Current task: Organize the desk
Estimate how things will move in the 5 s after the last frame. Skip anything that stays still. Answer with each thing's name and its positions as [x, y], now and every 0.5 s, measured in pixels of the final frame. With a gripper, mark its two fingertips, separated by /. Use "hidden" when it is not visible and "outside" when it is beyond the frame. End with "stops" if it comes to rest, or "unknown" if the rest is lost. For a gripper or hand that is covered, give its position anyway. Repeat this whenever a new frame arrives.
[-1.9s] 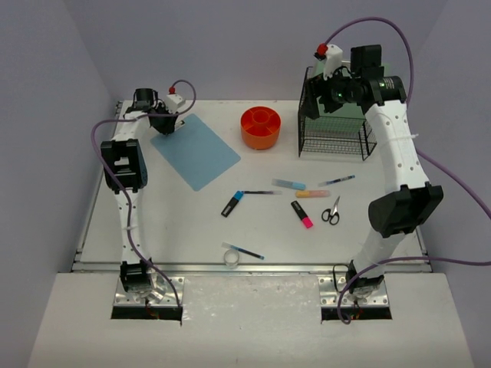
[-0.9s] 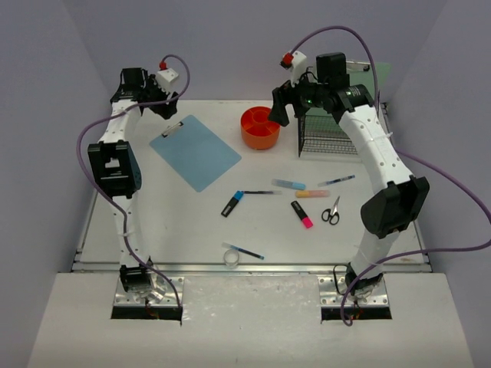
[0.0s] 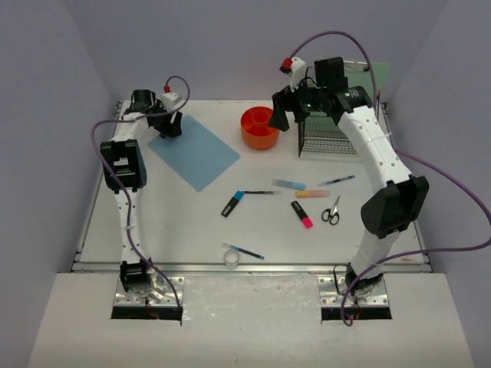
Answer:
blue clipboard: [194, 152] [191, 150] [189, 148] [189, 148] [189, 148] [190, 146] [181, 124] [174, 109] [179, 118] [180, 128] [191, 133]
robot's left gripper: [170, 125]/[180, 131] [168, 123]/[179, 130] [162, 115]/[176, 122] [160, 114]/[172, 120] [161, 123]/[169, 126] [165, 125]/[168, 126] [150, 87]/[154, 90] [148, 68]/[152, 73] [166, 75]/[169, 82] [183, 100]/[184, 106] [198, 115]/[198, 119]
robot's right gripper: [269, 123]/[286, 110] [269, 125]/[286, 112] [270, 127]/[286, 114] [270, 128]/[286, 115] [270, 129]/[286, 116] [270, 124]/[286, 112] [270, 118]/[287, 104] [270, 95]/[290, 79] [240, 96]/[258, 68] [225, 113]/[239, 81] [216, 128]/[226, 98]

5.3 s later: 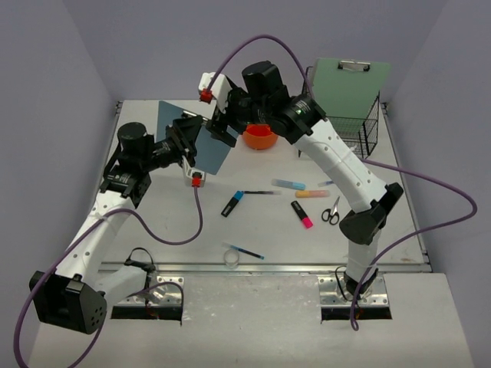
blue clipboard: [195, 139] [203, 144] [207, 143] [229, 119] [305, 130] [338, 134] [343, 133] [343, 128] [343, 121] [344, 126] [343, 128]
robot's left gripper: [203, 120]/[202, 124] [209, 126]/[209, 130] [206, 119]/[202, 137] [147, 104]/[171, 130] [157, 100]/[189, 124] [179, 120]/[205, 140] [180, 125]/[205, 144] [185, 127]/[209, 146] [185, 125]/[210, 143] [186, 126]/[210, 144] [189, 128]/[212, 145]
robot's right gripper: [212, 135]/[221, 108] [208, 137]/[212, 125] [214, 132]/[214, 131] [243, 114]/[243, 113] [318, 138]/[318, 137] [347, 134]/[347, 133] [350, 127]/[350, 126] [355, 121]/[355, 120] [357, 118]/[357, 118] [362, 121]/[362, 120] [356, 126]/[357, 122]

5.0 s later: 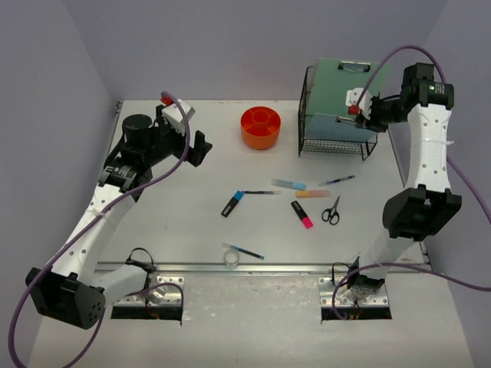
blue clipboard: [343, 128] [343, 119] [343, 108] [345, 101] [346, 98] [351, 100] stops
black wire rack: [338, 121] [338, 121] [338, 119] [339, 113] stops
robot's left gripper: [189, 128]/[212, 145] [192, 130]/[214, 147] [192, 131]/[214, 147] [191, 130]/[213, 147] [191, 130]/[213, 147] [192, 129]/[214, 145] [193, 126]/[215, 142] [199, 148]/[216, 163] [201, 162]/[218, 176] stops
robot's right gripper: [356, 126]/[357, 122] [355, 107]/[371, 81] [335, 92]/[356, 71] [338, 82]/[362, 63] [350, 71]/[376, 53] [364, 65]/[389, 50] [354, 58]/[387, 41] [333, 117]/[359, 103] [319, 116]/[325, 111] [302, 125]/[308, 118] [303, 134]/[307, 128]

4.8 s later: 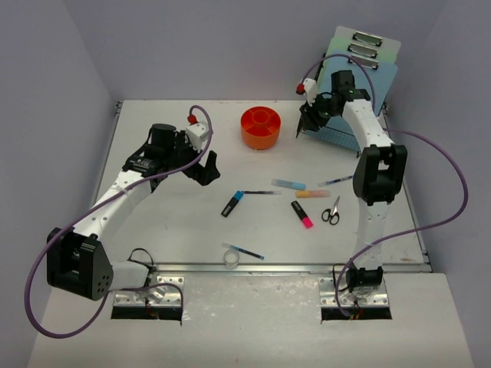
black wire rack: [340, 111] [340, 111] [340, 111] [340, 111] [338, 114] [335, 120] stops
green clipboard: [351, 86] [351, 86] [351, 86] [351, 86] [348, 88] [341, 92] stops
pale grey-green clipboard: [354, 76] [354, 76] [354, 76] [354, 76] [350, 78] [342, 82] stops
purple pen: [262, 192] [262, 192] [262, 192] [262, 192] [262, 192] [262, 192] [262, 192] [262, 192] [262, 192] [262, 193] [263, 179]
black highlighter with blue cap: [232, 204] [232, 204] [232, 204] [232, 204] [232, 204] [232, 204] [232, 204] [232, 204] [232, 204] [232, 204] [226, 215]
robot's left gripper: [203, 161]/[220, 175] [203, 161]/[220, 175] [203, 161]/[221, 176] [204, 161]/[221, 177] [203, 160]/[221, 175] [203, 160]/[221, 175] [204, 159]/[222, 173] [220, 174]/[233, 186] [258, 183]/[263, 194] [265, 194]/[267, 201] [271, 189]/[272, 189]
robot's right gripper: [303, 128]/[308, 121] [302, 141]/[302, 141] [303, 144]/[311, 123] [304, 127]/[313, 106] [305, 142]/[308, 131] [309, 154]/[309, 140] [307, 129]/[315, 106] [310, 123]/[326, 107] [320, 163]/[331, 160] [321, 167]/[332, 165] [320, 165]/[330, 164]

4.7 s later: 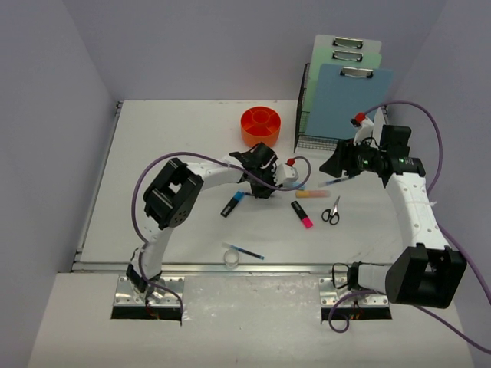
purple pen: [262, 194] [263, 165] [263, 167] [266, 169] [265, 165] [264, 161] [267, 127] [272, 101] [266, 103] [262, 116] [262, 123]
black highlighter with blue cap: [232, 204] [220, 224] [217, 229] stops
robot's left gripper: [268, 195]/[268, 197] [275, 172]/[275, 173] [271, 160]/[271, 161] [272, 165]/[272, 165] [270, 161]/[271, 161] [269, 158]/[269, 159] [253, 149]/[268, 161] [200, 133]/[218, 140] [195, 155]/[214, 165] [217, 177]/[225, 192] [252, 242]/[250, 250]
robot's right gripper: [321, 167]/[332, 165] [318, 161]/[327, 160] [283, 160]/[289, 161] [276, 148]/[280, 151] [271, 142]/[277, 145] [268, 145]/[271, 147] [266, 127]/[267, 127] [270, 87]/[271, 87] [263, 96]/[264, 95] [249, 110]/[263, 98] [291, 95]/[309, 89]

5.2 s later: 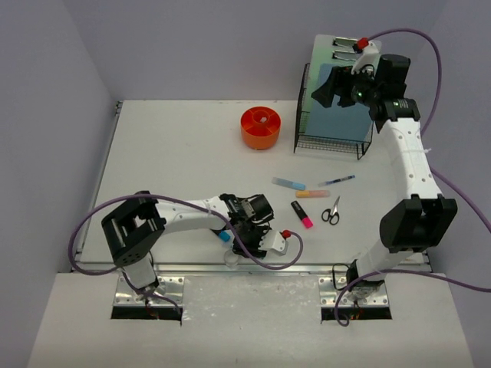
black highlighter with blue cap: [217, 229] [217, 227] [217, 222] stops
teal-blue pen: [243, 251] [245, 248] [248, 241] [253, 223] [254, 213] [254, 214] [255, 216] [255, 217] [255, 159] [259, 120] [266, 93]
robot's left gripper: [251, 250]/[248, 258] [255, 251]/[253, 256] [256, 246]/[256, 246] [258, 225]/[258, 225] [259, 225]/[259, 225] [263, 224]/[262, 224] [262, 228]/[262, 228] [270, 228]/[254, 233] [259, 224]/[246, 239] [252, 188]/[261, 219] [227, 178]/[243, 182]
robot's right gripper: [313, 94]/[331, 91] [318, 105]/[335, 105] [316, 110]/[330, 109] [268, 165]/[276, 165] [249, 198]/[257, 197] [250, 203]/[256, 197] [243, 200]/[246, 197] [244, 203]/[244, 203] [237, 148]/[237, 148] [266, 88]/[266, 88] [268, 74]/[269, 74]

